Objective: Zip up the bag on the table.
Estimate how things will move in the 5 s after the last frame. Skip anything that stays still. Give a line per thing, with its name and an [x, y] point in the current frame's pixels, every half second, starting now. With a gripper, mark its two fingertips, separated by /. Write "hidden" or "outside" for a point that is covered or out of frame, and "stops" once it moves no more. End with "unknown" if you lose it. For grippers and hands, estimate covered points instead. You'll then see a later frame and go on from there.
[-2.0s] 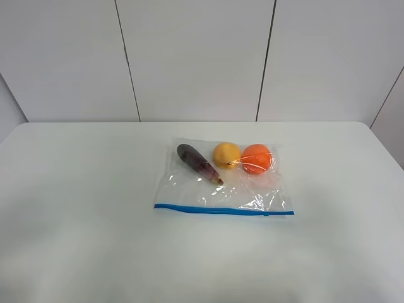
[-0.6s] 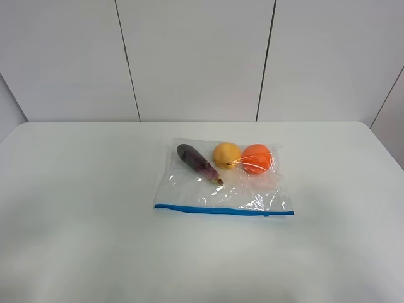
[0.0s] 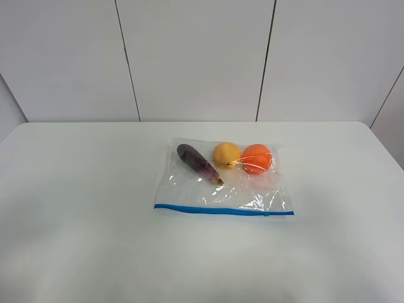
right gripper: outside outside outside [365, 172]/[365, 177] [334, 172]/[348, 177] [310, 189]/[353, 197] [288, 202]/[333, 209] [270, 199]/[307, 208] [261, 202]/[294, 211] [253, 203]/[279, 211] [259, 205]/[270, 210]

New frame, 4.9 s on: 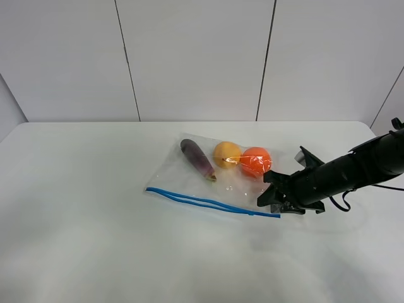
clear zip bag with blue zipper and produce inside: [218, 177] [218, 177] [214, 169] [221, 153] [223, 153] stops
right gripper: [258, 205]/[271, 210] [262, 206]/[265, 210] [253, 195]/[254, 198] [253, 172]/[255, 175] [254, 170]/[256, 173] [254, 170]/[256, 174] [255, 170]/[256, 174] stops

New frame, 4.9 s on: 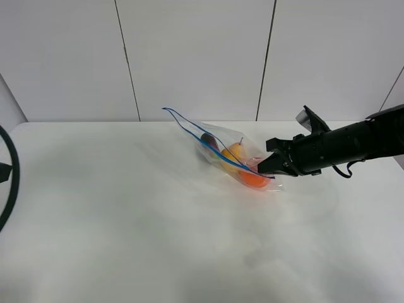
clear zip bag with blue zipper and produce inside: [225, 153] [226, 153] [226, 153] [226, 153] [224, 154] [222, 155] [218, 157] stops
left gripper: [12, 167]/[1, 163] [46, 171]/[28, 162] [90, 186]/[68, 166] [140, 233]/[125, 190] [180, 214]/[171, 174] [213, 198]/[207, 161] [216, 198]/[212, 160] [218, 189]/[213, 153] [226, 180]/[220, 145] [237, 186]/[232, 151] [248, 198]/[245, 161]
right gripper: [258, 170]/[259, 173] [258, 170]/[260, 173] [259, 170]/[260, 174] [259, 171]/[260, 174] [256, 172]/[258, 175] [253, 172]/[254, 175] [248, 171]/[249, 174] stops

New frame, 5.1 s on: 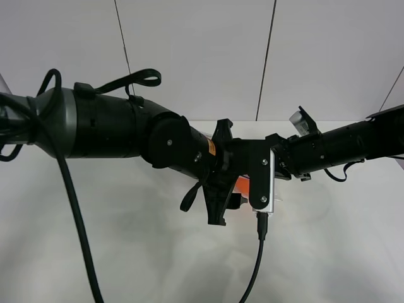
left gripper: [246, 201]/[246, 164] [241, 196]/[247, 164] [233, 188]/[240, 158] [230, 184]/[237, 155] [230, 179]/[235, 161] [231, 172]/[233, 166] [232, 170]/[233, 167] [220, 166]/[221, 163] [195, 156]/[196, 153] [168, 146]/[169, 143] [151, 140]/[152, 137]

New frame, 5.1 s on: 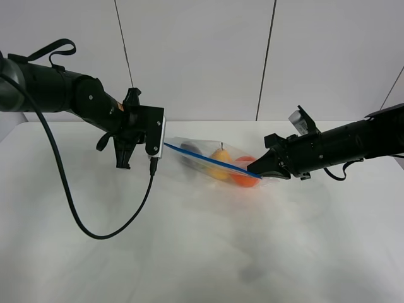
left gripper: [148, 139]/[149, 136] [140, 137]/[141, 134] [136, 136]/[137, 133] [137, 136]/[138, 133] [139, 136]/[138, 133] [140, 135]/[138, 133] [142, 137]/[139, 133] [136, 140]/[128, 136] [110, 147]/[88, 144] [92, 154]/[66, 153] [82, 151]/[55, 150]
right gripper: [247, 169]/[248, 172] [247, 170]/[249, 173] [248, 170]/[249, 174] [248, 170]/[249, 174] [248, 170]/[249, 174] [248, 171]/[249, 174] [250, 176]/[252, 179] [251, 179]/[253, 182] stops

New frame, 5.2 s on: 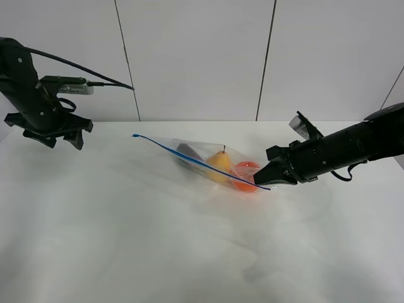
left gripper: [80, 149]/[52, 147] [62, 137]/[31, 133] [21, 95]/[5, 91] outside outside outside outside outside outside outside outside

